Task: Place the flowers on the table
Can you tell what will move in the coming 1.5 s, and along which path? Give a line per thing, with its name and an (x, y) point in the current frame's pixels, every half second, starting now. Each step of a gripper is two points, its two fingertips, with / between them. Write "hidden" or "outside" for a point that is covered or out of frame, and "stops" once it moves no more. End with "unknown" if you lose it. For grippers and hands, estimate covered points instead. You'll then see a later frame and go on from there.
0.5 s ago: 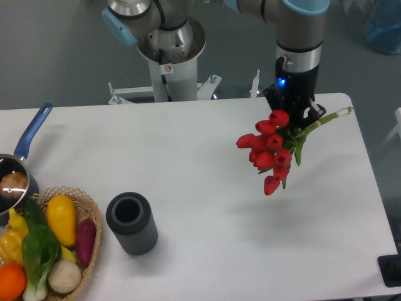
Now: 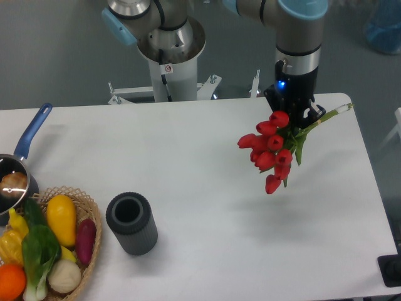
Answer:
red tulip bouquet: (281, 144) (265, 149) (248, 167) (238, 179)
black two-finger gripper: (285, 127)/(294, 134) (272, 133)/(281, 139) (260, 130)/(282, 145) (253, 127)/(284, 149)

